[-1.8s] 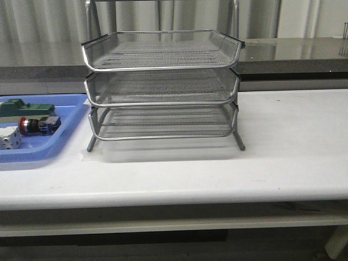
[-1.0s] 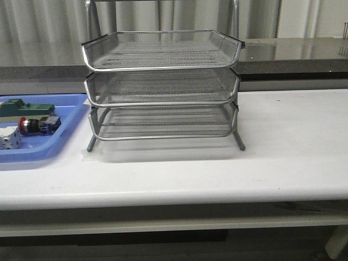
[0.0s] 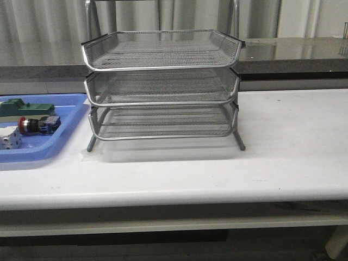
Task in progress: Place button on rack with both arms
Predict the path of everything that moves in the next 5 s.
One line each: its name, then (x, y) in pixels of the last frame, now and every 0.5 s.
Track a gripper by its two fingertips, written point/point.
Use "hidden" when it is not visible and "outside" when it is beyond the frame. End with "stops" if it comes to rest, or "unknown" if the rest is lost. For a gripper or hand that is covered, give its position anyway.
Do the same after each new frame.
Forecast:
silver mesh rack tray: (162, 87) (162, 87) (162, 87) (162, 87) (162, 87) (162, 87) (162, 87) (162, 87) (160, 87) (159, 90) (158, 94)
robot's right gripper: outside outside (339, 42)/outside (275, 74)/(293, 96) (234, 97)/(246, 118) (216, 89)/(227, 109) (207, 90)/(217, 109) (206, 97)/(211, 107) (206, 98)/(210, 107) (205, 108)/(209, 117) (205, 121)/(208, 131)

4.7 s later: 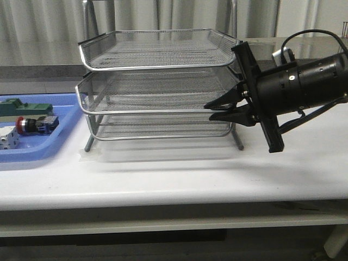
silver mesh rack tray: (159, 91) (158, 96) (157, 102) (156, 107) (159, 103) stops
robot's right gripper: (205, 113)/(208, 122) (205, 129)/(209, 138) (209, 149)/(213, 160) (210, 155)/(214, 166) (201, 164)/(214, 197) (208, 157)/(224, 187) (282, 159)/(315, 179) outside outside outside outside

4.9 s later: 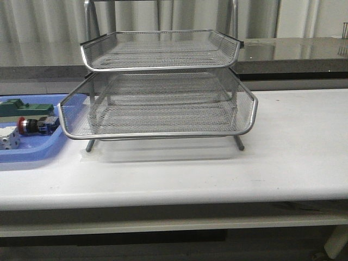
robot's left gripper: outside outside outside outside outside outside outside/(14, 69) (28, 84)/(39, 99) (36, 111)/(45, 126) (40, 119)/(48, 134) (42, 123)/(47, 132)

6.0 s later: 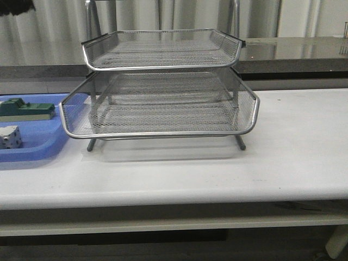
red-capped push button: (12, 4) (90, 0) (130, 37) (151, 88) (156, 112) stops
robot's left gripper: outside/(17, 4) outside (146, 33)/(151, 40) (162, 87)/(167, 96) (162, 86)/(170, 100) (153, 39)/(164, 48) outside outside outside outside outside

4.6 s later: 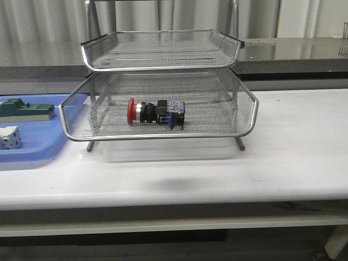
red-capped push button: (156, 112) (156, 112) (156, 112) (156, 112) (156, 112) (157, 111) (159, 106) (160, 94) (159, 90) stops
silver mesh rack tray: (159, 103) (159, 103) (159, 103) (159, 103) (159, 103) (159, 103) (161, 99) (162, 90) stops
robot's right gripper: outside outside outside outside (266, 135)/(266, 135) (212, 184)/(212, 184) (180, 156)/(180, 156) (167, 133)/(167, 133) (173, 124)/(173, 124) (174, 119)/(174, 119) (230, 80)/(230, 80)

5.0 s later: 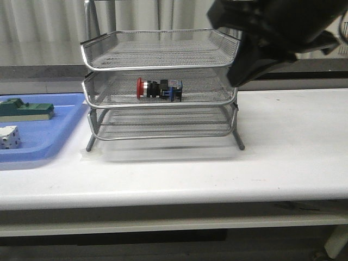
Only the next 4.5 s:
robot's right gripper: (230, 80)/(230, 80) outside outside outside outside outside outside stops

